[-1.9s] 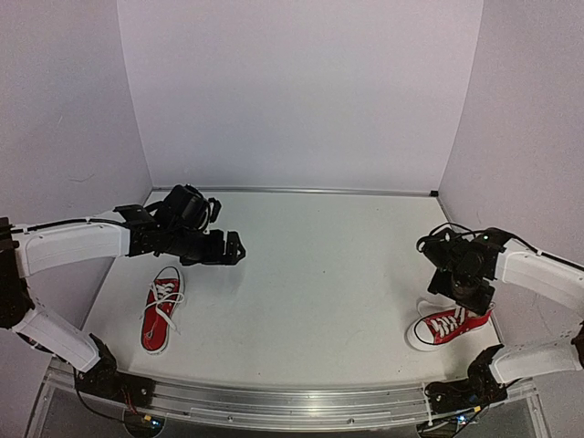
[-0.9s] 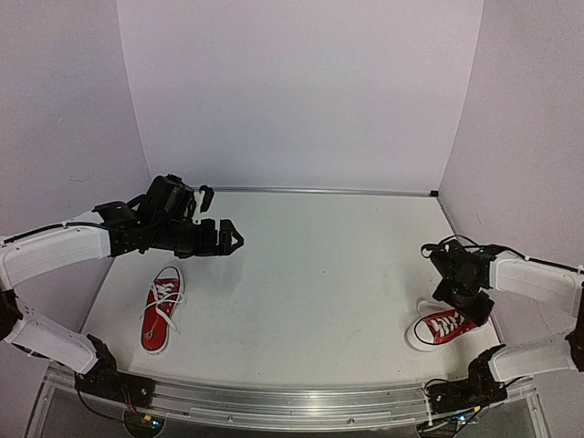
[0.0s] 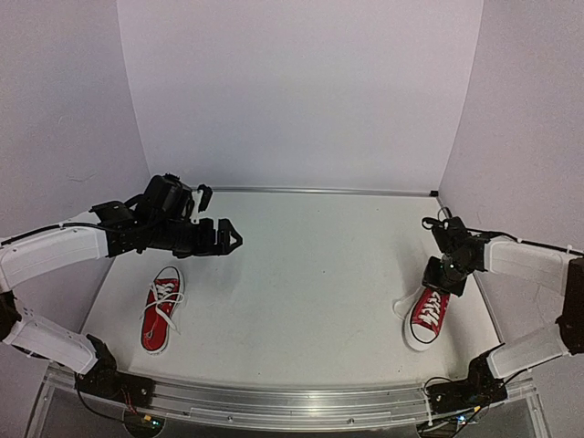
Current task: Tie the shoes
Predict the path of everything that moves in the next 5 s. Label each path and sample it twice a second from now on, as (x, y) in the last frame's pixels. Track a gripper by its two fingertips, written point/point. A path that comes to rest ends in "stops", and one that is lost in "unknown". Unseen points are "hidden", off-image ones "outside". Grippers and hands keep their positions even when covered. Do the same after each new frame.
red sneaker with white laces: (428, 312) (365, 311) (302, 309) (272, 308) (271, 306) (277, 307) (283, 309) (285, 309) (277, 288) (268, 258) (265, 244)
left gripper: (241, 244)/(243, 239) (230, 244)/(232, 240) (219, 245)/(221, 241) (218, 263)/(221, 258) (225, 293)/(228, 288) (235, 304)/(238, 300) (256, 310)/(258, 305) (271, 309)/(273, 305) (269, 287)/(270, 283) (259, 255)/(260, 252) (254, 241)/(255, 238)
right gripper: (436, 291)/(426, 285) (373, 298)/(365, 292) (310, 305)/(303, 299) (297, 326)/(293, 320) (307, 319)/(304, 314) (303, 298)/(300, 293) (305, 290)/(304, 286) (312, 298)/(311, 293) (304, 316)/(302, 310) (278, 326)/(288, 307) (261, 309)/(284, 281)

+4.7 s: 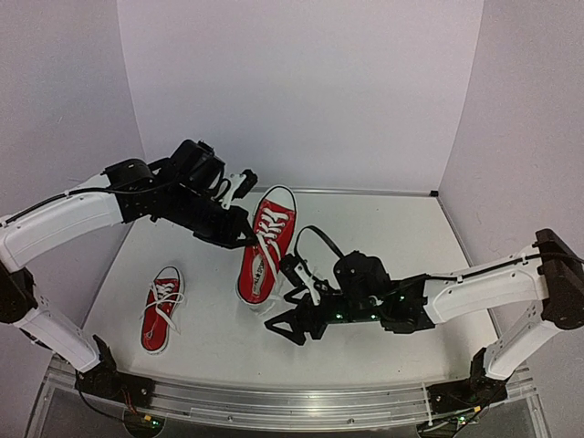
red sneaker with white laces: (266, 246) (265, 240) (265, 233) (263, 227) (263, 227) (262, 225) (267, 236) (275, 286) (288, 301) (287, 307) (287, 307)
left gripper: (256, 243)/(257, 240) (254, 237)/(255, 235) (253, 230)/(253, 227) (250, 224)/(251, 221) (251, 225)/(252, 222) (251, 222)/(252, 219) (256, 233)/(257, 230) (266, 283)/(267, 280) (280, 295)/(282, 291) (279, 293)/(281, 286) (261, 292)/(262, 287)
right gripper: (266, 326)/(284, 297) (266, 297)/(288, 274) (275, 295)/(297, 275) (277, 323)/(301, 294) (255, 298)/(277, 273) (263, 304)/(271, 291) (280, 301)/(280, 298) (293, 294)/(293, 292) (292, 304)/(292, 301) (289, 306)/(289, 303) (284, 305)/(284, 302)

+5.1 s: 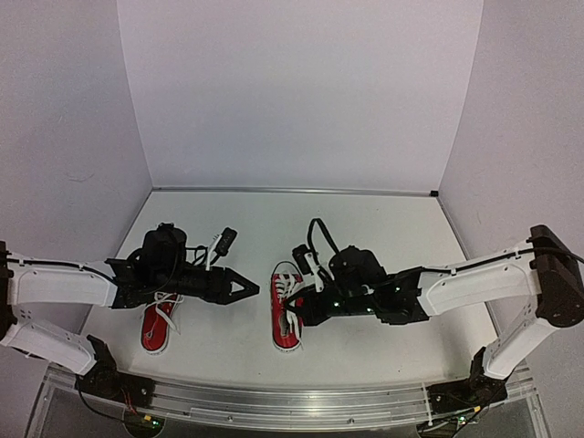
left gripper: (259, 292)/(259, 287) (267, 297)/(268, 292) (279, 305)/(280, 300) (286, 304)/(286, 301) (272, 288)/(273, 285) (227, 281)/(228, 278) (202, 281)/(203, 279) (200, 284)/(201, 281) (196, 279)/(196, 276) (193, 270)/(193, 268) (201, 279)/(202, 276)
right gripper: (283, 305)/(283, 302) (285, 292)/(285, 289) (282, 292)/(282, 289) (280, 289)/(280, 287) (286, 294)/(286, 291) (304, 308)/(303, 304) (311, 321)/(310, 316) (308, 332)/(307, 328) (344, 299)/(343, 296) (331, 232)/(331, 229) (265, 217)/(264, 213)

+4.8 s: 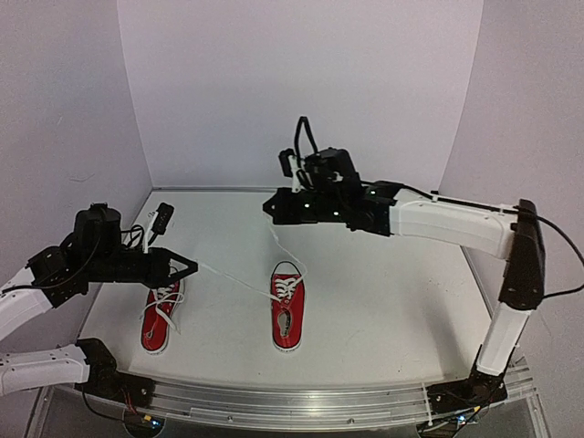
left gripper: (198, 268)/(198, 266) (206, 296)/(207, 292) (215, 324)/(217, 319) (217, 337)/(221, 331) (218, 343)/(222, 338) (219, 337)/(221, 334) (226, 320)/(228, 317) (227, 317)/(229, 314) (227, 309)/(229, 307) (256, 281)/(257, 278) (268, 272)/(269, 269)
right gripper: (264, 210)/(263, 206) (267, 227)/(266, 223) (271, 243)/(270, 239) (277, 245)/(276, 241) (280, 252)/(279, 248) (280, 255)/(279, 251) (275, 283)/(273, 277) (275, 292)/(272, 286) (281, 297)/(278, 290) (283, 290)/(280, 286) (284, 291)/(281, 287)

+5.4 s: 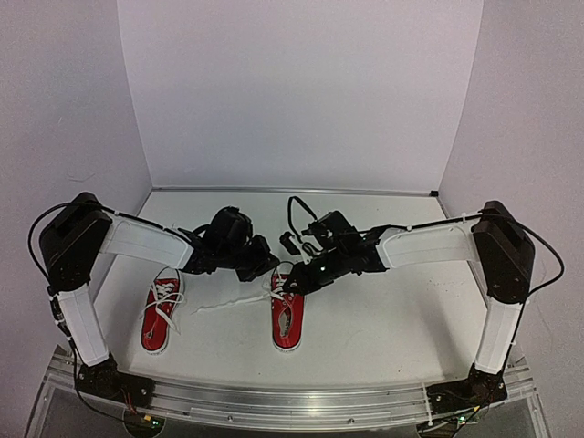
left gripper: (278, 264)/(279, 261) (282, 276)/(283, 273) (280, 285)/(281, 282) (279, 287)/(280, 285) (279, 287)/(280, 285) (278, 288)/(279, 285) (278, 288)/(279, 286) (257, 281)/(259, 276) (231, 287)/(235, 281) (228, 310)/(233, 305) (229, 317)/(234, 314)
right gripper: (285, 291)/(282, 287) (285, 291)/(282, 287) (284, 290)/(281, 286) (284, 292)/(282, 287) (280, 307)/(276, 301) (274, 310)/(271, 304) (276, 306)/(274, 301) (288, 299)/(287, 296) (298, 296)/(297, 293) (303, 298)/(302, 295) (308, 298)/(307, 296)

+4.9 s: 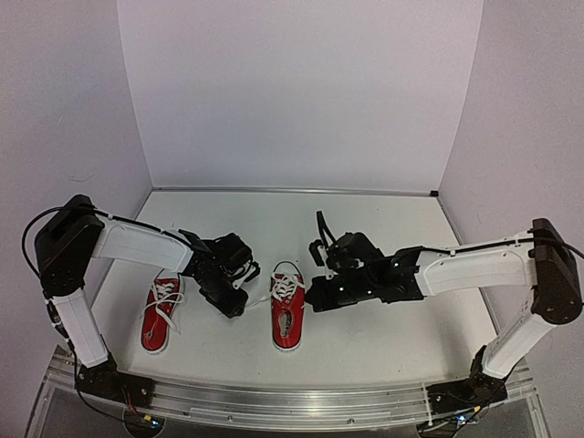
left gripper: (229, 318)/(235, 315) (213, 286)/(215, 283) (187, 268)/(189, 265) (179, 278)/(181, 276) (192, 285)/(194, 282) (209, 287)/(215, 280) (219, 279)/(229, 264) (226, 279)/(244, 259) (228, 299)/(252, 286) (230, 315)/(258, 307) (230, 313)/(259, 306)
right gripper: (306, 298)/(305, 296) (330, 302)/(329, 299) (370, 315)/(368, 312) (389, 325)/(388, 322) (367, 326)/(362, 310) (345, 319)/(336, 292) (346, 307)/(332, 281) (347, 298)/(329, 271) (345, 299)/(326, 273) (344, 302)/(323, 275) (345, 304)/(323, 277)

